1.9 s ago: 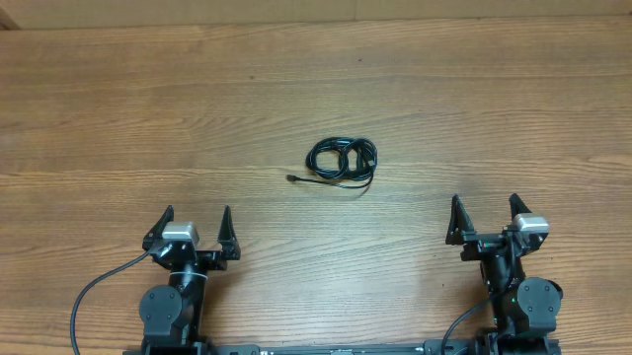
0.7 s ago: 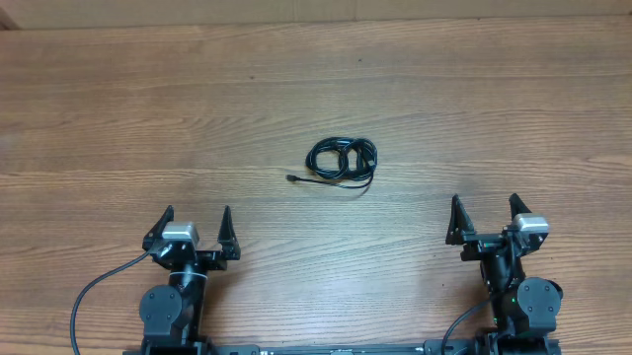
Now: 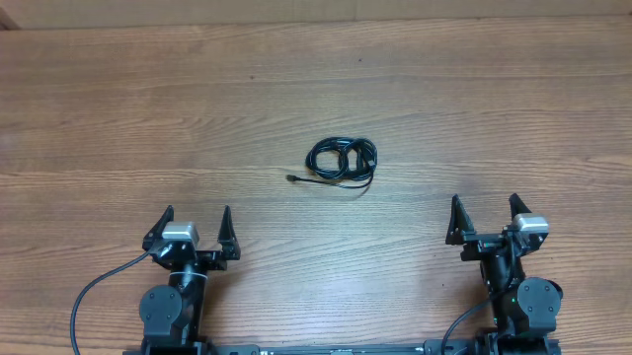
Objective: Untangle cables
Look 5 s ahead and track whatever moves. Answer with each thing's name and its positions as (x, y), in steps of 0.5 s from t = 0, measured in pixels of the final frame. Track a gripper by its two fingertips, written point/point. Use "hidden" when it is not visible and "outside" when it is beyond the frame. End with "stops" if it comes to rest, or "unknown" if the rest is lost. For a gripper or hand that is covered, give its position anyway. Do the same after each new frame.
robot's left gripper: (174, 207)/(227, 207) (174, 207)/(226, 207) (174, 207)/(227, 207) (174, 207)/(227, 207) (174, 207)/(226, 207) (171, 210)/(224, 209) (165, 223)/(220, 221) (158, 245)/(215, 242) (176, 220)/(231, 220) (189, 205)/(243, 210) (237, 174)/(283, 189)

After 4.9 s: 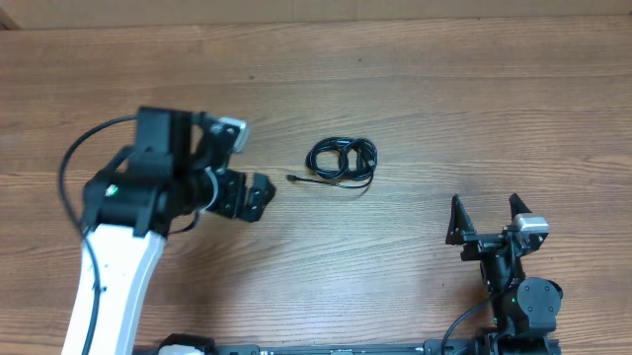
robot's left gripper: (224, 178)/(272, 192) (256, 163)/(300, 178) (276, 154)/(321, 165) (283, 156)/(327, 163) (276, 154)/(319, 159) (283, 153)/(326, 160) (285, 161)/(325, 169) (295, 162)/(328, 167) (304, 161)/(323, 163) stops

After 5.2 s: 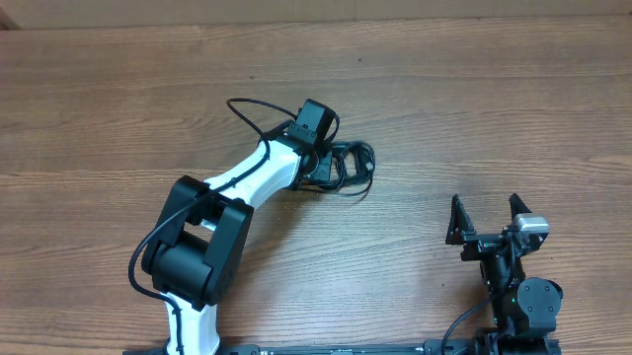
black cable bundle: (341, 168) (341, 169) (340, 171) (339, 173) (337, 175) (330, 176) (322, 177) (322, 184) (323, 192) (337, 195) (361, 192)
robot's left gripper: (309, 164)/(316, 165) (312, 166)/(312, 166) (311, 168)/(311, 168) (310, 168)/(311, 168) (308, 171)/(308, 171) (306, 140)/(306, 140) (288, 144)/(289, 144) (284, 165)/(284, 165) (285, 166)/(286, 166) (308, 155)/(308, 155) (346, 147)/(346, 148)
robot's right gripper: (458, 198)/(509, 196) (457, 198)/(509, 196) (457, 198)/(509, 196) (457, 198)/(509, 196) (457, 198)/(509, 196) (457, 198)/(509, 196) (457, 198)/(509, 196) (457, 196)/(510, 192) (445, 214)/(487, 201) (428, 221)/(458, 190) (428, 227)/(445, 202)

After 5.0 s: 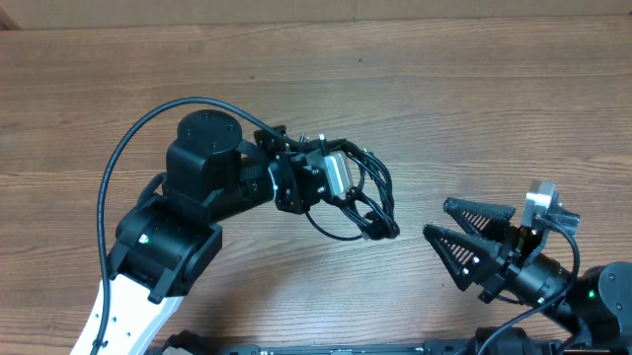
black cable bundle: (361, 192) (379, 199) (387, 192) (393, 199) (395, 216) (405, 214) (392, 194) (360, 168) (347, 156) (361, 163) (377, 193)
robot's left gripper: (346, 147)/(346, 148) (371, 151)/(371, 152) (377, 138)/(377, 138) (386, 153)/(386, 154) (395, 169)/(395, 170) (409, 182)/(409, 182) (398, 156)/(398, 157) (367, 131)/(367, 131) (363, 132)/(364, 132) (374, 138)/(374, 138) (399, 181)/(399, 182)
robot's right gripper: (428, 227)/(445, 202) (426, 231)/(437, 213) (421, 241)/(431, 223) (424, 241)/(434, 216) (423, 233)/(433, 210) (423, 211)/(431, 203) (430, 205)/(432, 204) (421, 212)/(423, 209) (422, 205)/(438, 191) (420, 209)/(446, 192) (419, 208)/(454, 188)

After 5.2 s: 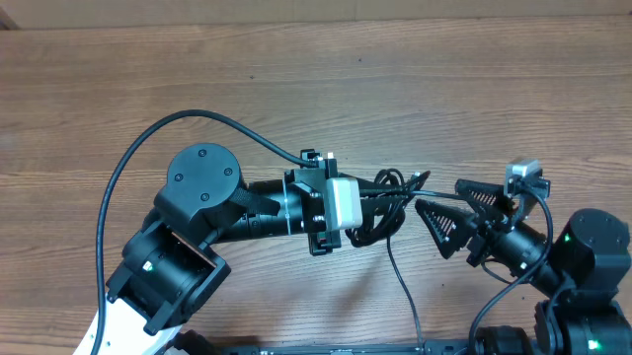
black cable bundle: (383, 211) (386, 217) (389, 223) (388, 236) (386, 250) (381, 246) (370, 201) (354, 173) (342, 183) (342, 183) (355, 185)
robot's left gripper: (403, 194)/(403, 195) (407, 194)/(407, 194) (415, 204)/(415, 204) (414, 248)/(414, 248) (412, 256)/(412, 256) (413, 227)/(412, 227) (393, 142)/(393, 143) (360, 122)/(360, 122) (341, 124)/(342, 124) (341, 130)/(342, 130) (360, 142)/(360, 142)
robot's right gripper: (420, 202)/(455, 183) (410, 205)/(438, 184) (408, 205)/(434, 180) (418, 168)/(454, 162) (451, 152)/(498, 160) (433, 168)/(475, 172) (402, 197)/(428, 191) (396, 218)/(410, 195) (398, 214)/(421, 177) (375, 219)/(402, 171) (374, 184)/(387, 163)

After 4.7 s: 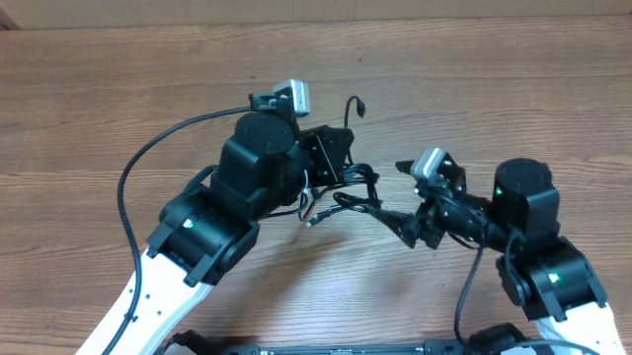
black cable bundle: (348, 183) (359, 185) (359, 189) (355, 191) (350, 192) (351, 190) (352, 193) (345, 190) stops
robot's left gripper: (351, 136)/(352, 135) (361, 142)/(361, 142) (353, 139)/(359, 138) (325, 162)/(339, 161) (314, 163)/(343, 162) (327, 163)/(327, 163) (305, 163)/(334, 162) (306, 163)/(346, 162) (329, 163)/(330, 163) stops
robot's right gripper: (372, 206)/(394, 166) (378, 178)/(382, 171) (378, 178)/(378, 178) (378, 177)/(378, 176) (372, 178)/(372, 178) (367, 184)/(368, 183) (366, 186)/(366, 186) stops

